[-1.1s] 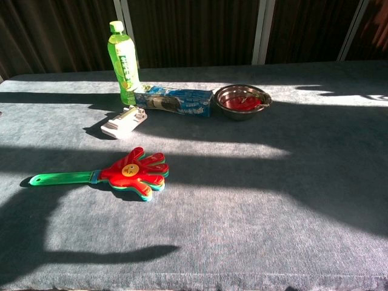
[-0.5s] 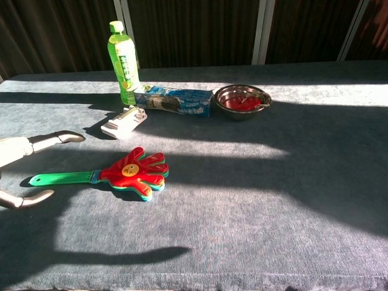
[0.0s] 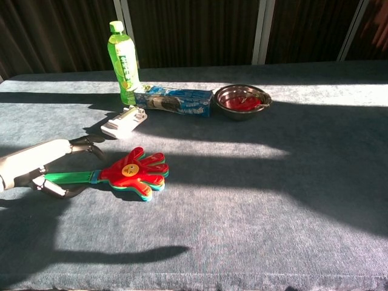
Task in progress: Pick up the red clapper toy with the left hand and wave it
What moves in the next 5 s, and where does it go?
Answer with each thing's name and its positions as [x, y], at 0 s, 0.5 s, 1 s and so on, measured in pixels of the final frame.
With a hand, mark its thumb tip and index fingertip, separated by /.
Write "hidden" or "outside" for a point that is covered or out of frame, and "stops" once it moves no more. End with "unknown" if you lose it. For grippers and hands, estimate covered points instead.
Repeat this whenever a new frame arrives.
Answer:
red hand-shaped clapper toy with green handle: [105, 175] [105, 175] [104, 174] [107, 169] [110, 139] [39, 38] [65, 76] [92, 107] [44, 40] [54, 58] [107, 117]
left five-fingered robot hand: [87, 186]/[105, 159] [93, 185]/[105, 169] [94, 184]/[103, 168] [94, 178]/[103, 164] [94, 150]/[108, 135] [30, 57]/[48, 63] [50, 91]/[68, 88] [72, 121]/[86, 110] [29, 61]/[45, 70] [37, 75]/[52, 81] [87, 128]/[99, 116]

